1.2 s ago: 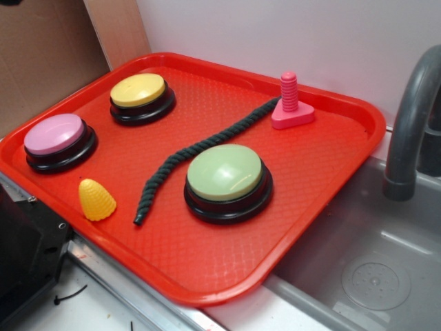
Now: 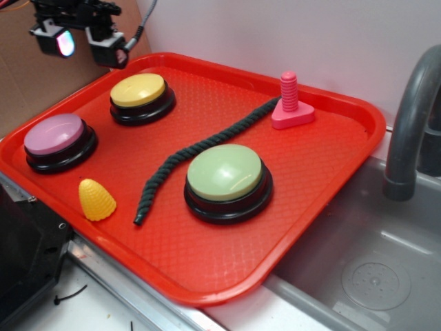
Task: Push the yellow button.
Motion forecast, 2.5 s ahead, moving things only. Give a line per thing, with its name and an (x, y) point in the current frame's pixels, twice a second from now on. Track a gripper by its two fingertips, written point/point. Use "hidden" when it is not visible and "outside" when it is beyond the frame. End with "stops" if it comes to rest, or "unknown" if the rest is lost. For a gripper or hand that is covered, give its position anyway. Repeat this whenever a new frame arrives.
robot's right gripper: (70, 56)/(115, 65) (115, 82)/(153, 90) (125, 81)/(162, 89) (106, 71)/(145, 79) (92, 58)/(133, 65) (88, 50)/(130, 56)

